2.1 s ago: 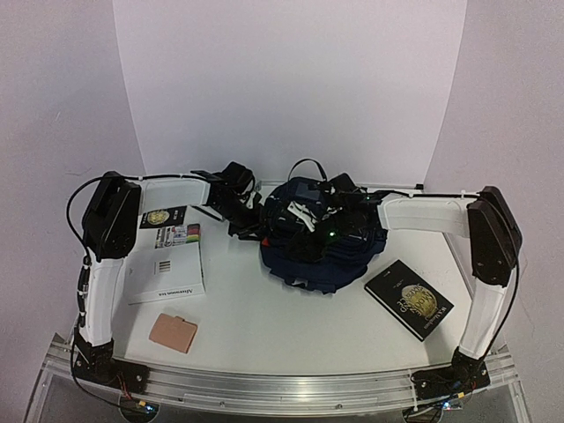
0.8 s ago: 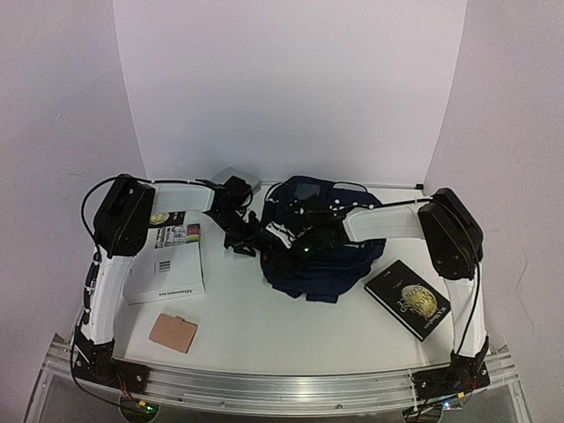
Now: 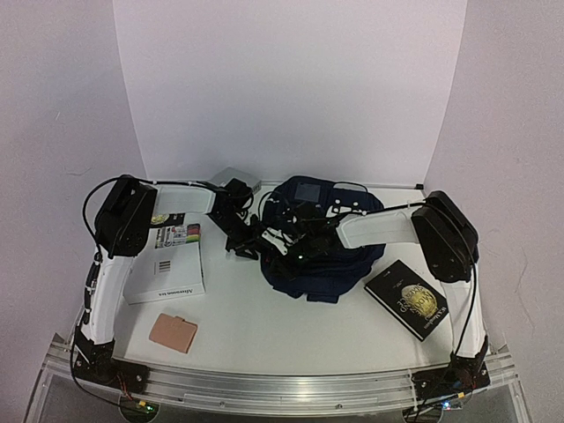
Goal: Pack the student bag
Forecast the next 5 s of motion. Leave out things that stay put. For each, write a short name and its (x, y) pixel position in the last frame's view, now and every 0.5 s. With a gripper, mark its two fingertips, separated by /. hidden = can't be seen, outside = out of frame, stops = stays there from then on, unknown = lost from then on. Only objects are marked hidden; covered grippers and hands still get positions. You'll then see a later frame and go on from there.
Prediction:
navy blue backpack: (322, 238) (323, 238) (323, 240) (323, 237) (326, 230) stops
white Afternoon tea book: (164, 272) (164, 272) (164, 272) (164, 272) (164, 272) (164, 272) (170, 271) (180, 268) (192, 260) (214, 230) (240, 224)
robot's left gripper: (259, 259)/(267, 255) (268, 261)/(276, 258) (251, 256)/(265, 250) (210, 231)/(233, 215) (170, 243)/(195, 224) (123, 282)/(148, 258) (120, 282)/(141, 260) (144, 276)/(160, 259) (155, 271)/(173, 254) (162, 232)/(183, 212) (192, 226)/(216, 211)
robot's right gripper: (273, 271)/(273, 271) (271, 268)/(271, 268) (267, 264)/(274, 251) (266, 250)/(277, 237) (276, 221)/(291, 213) (237, 245)/(252, 240) (219, 250)/(233, 248) (207, 263)/(218, 263) (225, 251)/(225, 251) (244, 201)/(244, 201) (266, 202)/(266, 202)

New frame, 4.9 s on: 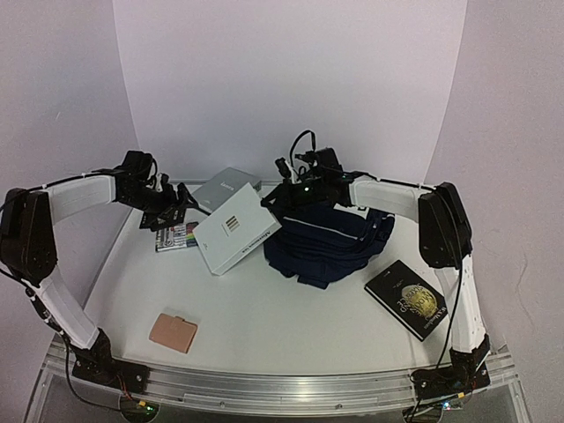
white Afternoon tea book: (236, 229) (256, 205) (248, 217) (243, 216) (243, 216) (244, 215) (246, 212) (248, 210) (243, 204) (232, 192) (219, 196)
robot's left gripper: (175, 224)/(198, 206) (208, 231)/(229, 212) (218, 232)/(234, 210) (209, 237)/(227, 214) (187, 232)/(210, 220) (225, 247)/(254, 257) (223, 226)/(255, 233) (233, 216)/(268, 222) (235, 211)/(255, 214) (223, 195)/(238, 194) (199, 205)/(213, 200)
robot's right gripper: (263, 204)/(263, 204) (266, 178)/(266, 178) (238, 188)/(246, 187) (229, 190)/(245, 189) (278, 157)/(294, 159) (318, 184)/(337, 183) (326, 200)/(346, 194) (327, 199)/(347, 192) (328, 203)/(347, 196) (305, 230)/(318, 214) (304, 252)/(311, 239)

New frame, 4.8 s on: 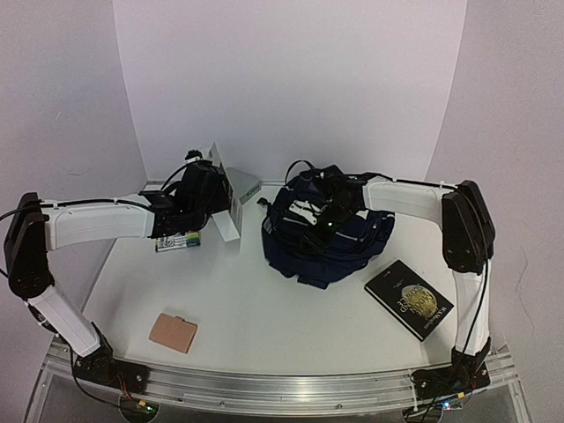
navy blue backpack: (327, 227) (326, 224) (324, 219) (323, 220) (321, 224) (321, 223) (321, 222) (321, 222) (321, 221) (319, 220) (310, 219)
white Afternoon tea book: (221, 191) (214, 205) (208, 218) (211, 219) (212, 220) (212, 222) (212, 222) (212, 222) (212, 222) (231, 213) (253, 208)
robot's left gripper: (205, 194)/(220, 189) (187, 213)/(200, 206) (189, 219)/(201, 211) (192, 219)/(205, 211) (191, 220)/(204, 213) (191, 221)/(204, 213) (191, 222)/(204, 214) (192, 222)/(204, 214) (192, 222)/(204, 214) (210, 213)/(221, 204) (244, 220)/(249, 209)
robot's right gripper: (302, 251)/(310, 237) (306, 253)/(311, 242) (296, 222)/(296, 222) (291, 232)/(297, 226) (293, 240)/(299, 234) (292, 238)/(298, 231) (290, 230)/(297, 224) (288, 245)/(298, 234) (294, 236)/(295, 236) (289, 192)/(290, 192) (292, 173)/(293, 173)

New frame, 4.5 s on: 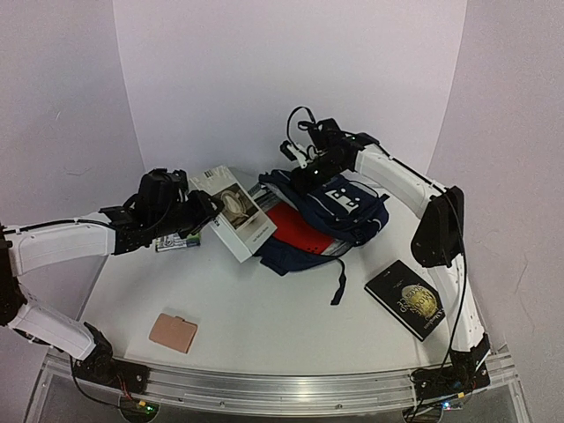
navy blue backpack: (319, 220) (310, 219) (300, 218) (293, 218) (296, 217) (299, 216) (312, 211) (326, 216) (333, 218) stops
white Afternoon tea book: (233, 212) (255, 208) (277, 203) (295, 200) (298, 202) (300, 203) (315, 202) (326, 203) (331, 204) stops
red folder: (304, 226) (296, 227) (287, 227) (281, 228) (284, 227) (286, 226) (299, 222) (313, 222) (322, 223) stops
robot's left gripper: (211, 213)/(221, 204) (246, 219)/(251, 209) (265, 206)/(268, 195) (282, 202)/(285, 190) (260, 214)/(272, 189) (278, 207)/(282, 198) (303, 203)/(305, 199) (279, 209)/(291, 194) (200, 188)/(218, 168) (175, 200)/(189, 183) (192, 197)/(195, 192)
robot's right gripper: (290, 190)/(290, 190) (291, 173)/(292, 173) (284, 168)/(284, 168) (282, 165)/(283, 165) (292, 156)/(293, 156) (291, 161)/(292, 161) (303, 159)/(303, 159) (319, 169)/(319, 169) (329, 178)/(342, 181) (329, 178)/(346, 183) (329, 176)/(346, 180)

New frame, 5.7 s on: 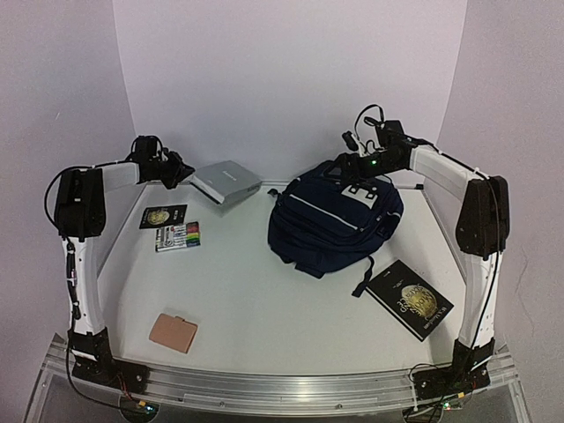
grey ianra book: (225, 182) (244, 160) (272, 164) (279, 173) (287, 182) (293, 195) (297, 222) (301, 249) (299, 246) (296, 244) (267, 217)
robot's left gripper: (193, 170)/(193, 170) (205, 148)/(205, 148) (225, 146)/(225, 145) (227, 148)/(227, 148) (236, 166)/(236, 155) (205, 163)/(227, 150) (257, 201)/(274, 215) (285, 231)/(295, 250) (289, 241)/(296, 260) (288, 248)/(291, 258) (249, 217)/(256, 218)
robot's right gripper: (325, 175)/(342, 180) (297, 188)/(315, 172) (306, 192)/(316, 157) (321, 179)/(327, 146) (325, 173)/(326, 159) (333, 192)/(332, 185) (341, 229)/(340, 224) (342, 234)/(339, 229) (341, 235)/(339, 231) (342, 236)/(338, 229) (338, 177)/(344, 167)

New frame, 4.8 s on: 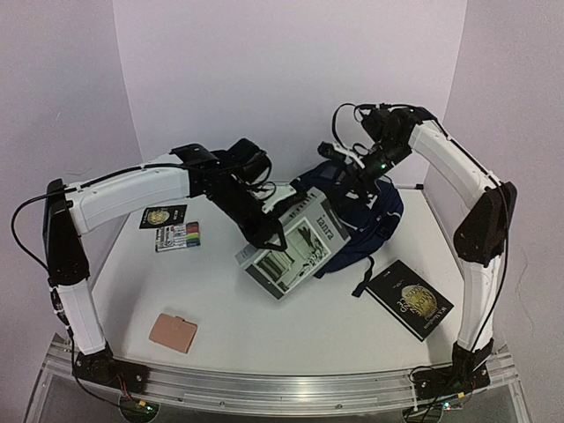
navy blue backpack: (334, 219) (334, 219) (334, 219) (333, 219) (333, 219) (332, 219) (325, 217) (317, 214) stops
grey ianra book: (294, 243) (240, 201) (208, 192) (202, 193) (200, 197) (199, 200) (232, 204) (269, 208) (280, 210) (291, 211) (291, 211)
robot's left gripper: (279, 242)/(285, 249) (221, 198)/(229, 194) (198, 203)/(205, 196) (193, 202)/(200, 194) (192, 201)/(199, 193) (190, 209)/(196, 201) (220, 217)/(225, 210) (258, 214)/(261, 206) (273, 213)/(275, 204) (275, 225)/(284, 209) (259, 222)/(280, 206)
robot's right gripper: (334, 208)/(330, 192) (317, 205)/(328, 193) (299, 221)/(306, 210) (299, 238)/(306, 227) (299, 239)/(305, 229) (301, 223)/(301, 223) (300, 172)/(300, 172) (295, 163)/(295, 163) (287, 165)/(287, 165) (285, 170)/(285, 170) (290, 178)/(290, 178)

